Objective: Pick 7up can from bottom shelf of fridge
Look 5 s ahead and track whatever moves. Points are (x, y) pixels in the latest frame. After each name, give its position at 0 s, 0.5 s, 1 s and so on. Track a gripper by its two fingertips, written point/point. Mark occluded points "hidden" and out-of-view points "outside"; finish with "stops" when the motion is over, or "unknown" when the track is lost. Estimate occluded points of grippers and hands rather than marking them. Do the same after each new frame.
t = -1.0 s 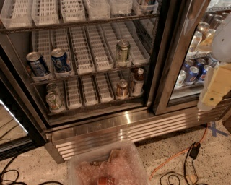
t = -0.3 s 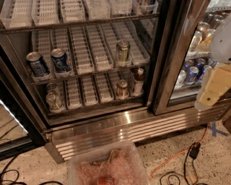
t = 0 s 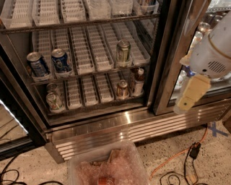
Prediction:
yellow-fingered robot gripper: (178, 111)/(181, 61) (151, 115)/(160, 75) (138, 116)/(151, 78) (122, 113)/(141, 72) (110, 111)/(130, 75) (98, 111)/(118, 82) (90, 115)/(109, 89) (77, 124)/(94, 101) (72, 127)/(88, 105) (70, 123)/(89, 99) (67, 120)/(86, 95)

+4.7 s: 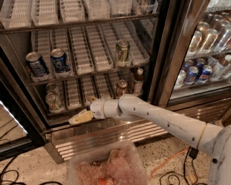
silver soda can: (54, 91) (54, 91) (54, 91) (54, 91) (54, 91) (54, 91) (52, 92) (50, 92) (48, 93) stops
yellow-fingered robot gripper: (69, 122)/(89, 98) (65, 119)/(84, 94) (61, 117)/(79, 90) (58, 117)/(77, 91) (51, 118)/(66, 91) (46, 118)/(62, 90) (44, 114)/(60, 90) (43, 109)/(58, 90) (45, 105)/(58, 90) (47, 102)/(57, 90) (44, 101)/(55, 89)

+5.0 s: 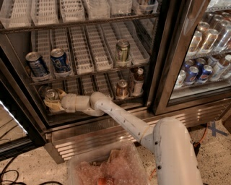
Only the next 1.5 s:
silver-green 7up can: (54, 98) (52, 102) (51, 105) (50, 108)
yellow-fingered robot gripper: (44, 101)/(55, 89) (43, 105)/(52, 92) (42, 109)/(48, 95) (42, 112)/(46, 98)

